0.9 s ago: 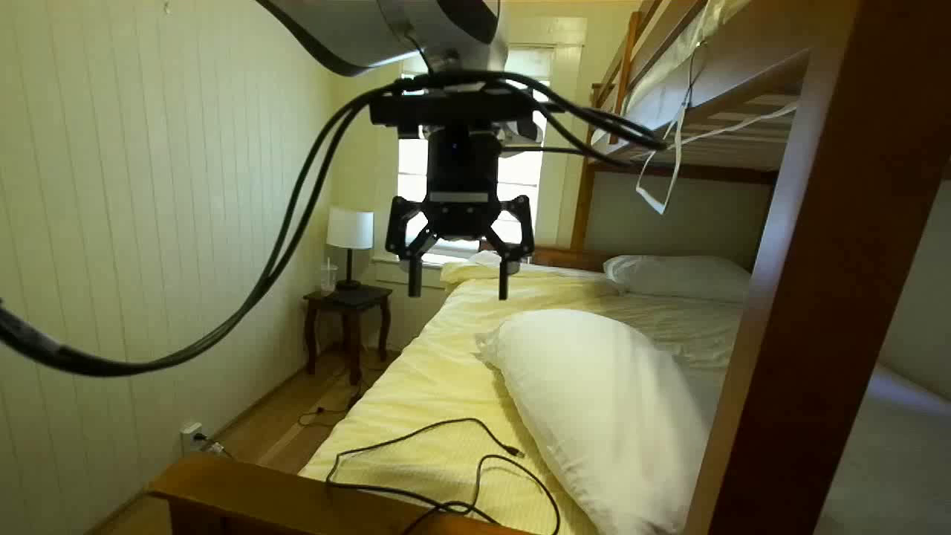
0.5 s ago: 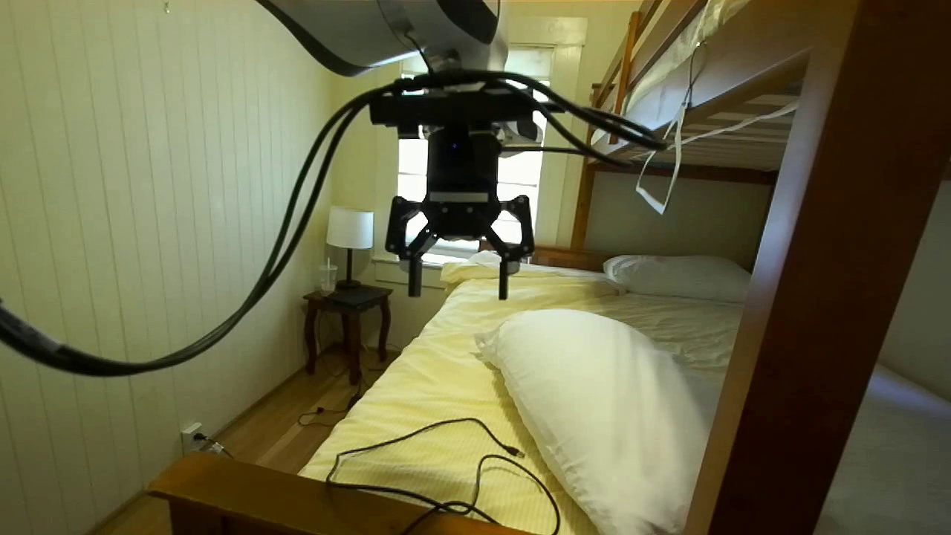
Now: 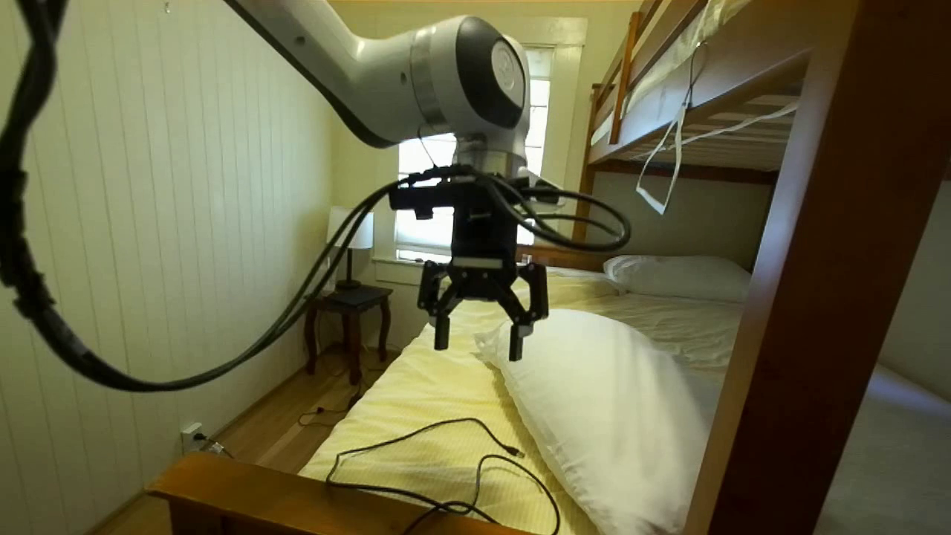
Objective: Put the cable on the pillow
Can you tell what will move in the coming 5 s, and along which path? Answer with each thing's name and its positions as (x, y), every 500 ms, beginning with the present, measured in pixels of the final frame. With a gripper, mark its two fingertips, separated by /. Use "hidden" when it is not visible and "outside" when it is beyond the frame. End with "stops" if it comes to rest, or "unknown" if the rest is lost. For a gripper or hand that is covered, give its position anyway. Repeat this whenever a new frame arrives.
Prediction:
black cable: (443, 484) (443, 484) (443, 484) (443, 484) (442, 485) (442, 485) (441, 486) (432, 432) (410, 361) (415, 345) (449, 208)
gripper: (515, 356)/(446, 348) (503, 432)/(449, 414) (499, 445)/(446, 426) (481, 492)/(436, 467) (458, 514)/(435, 498) (451, 511)/(443, 505) (448, 509)/(444, 506) (453, 393)/(449, 390) (447, 267)/(443, 265) (462, 243)/(458, 242) (479, 87)/(475, 87)

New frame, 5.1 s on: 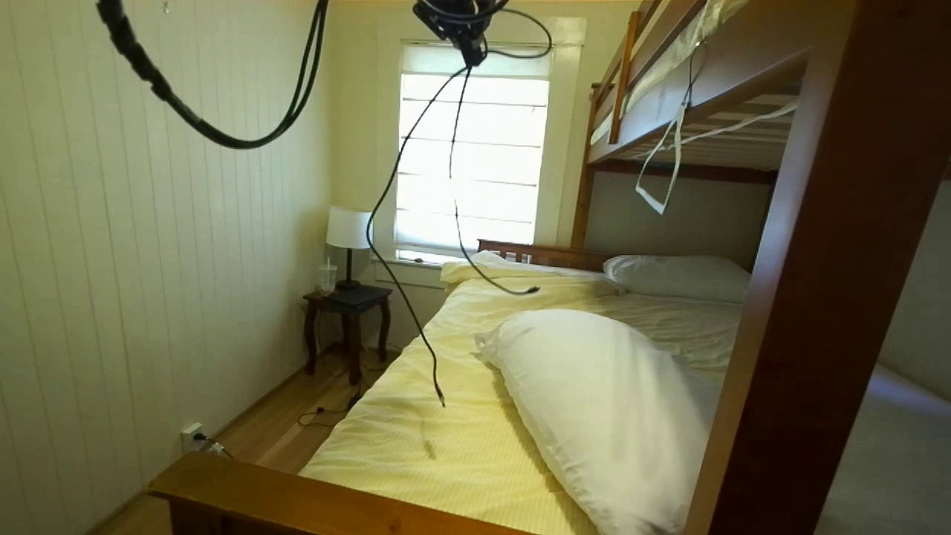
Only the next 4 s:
black cable: (453, 190) (497, 177) (535, 247) (548, 320) (570, 367) (594, 410) (584, 432) stops
gripper: (480, 66)/(476, 66) (527, 35)/(522, 35) (562, 179)/(558, 179) (574, 298)/(570, 298) (636, 347)/(631, 346) (682, 393)/(672, 390) (589, 306)/(559, 302) (474, 228)/(431, 224) (455, 192)/(405, 188)

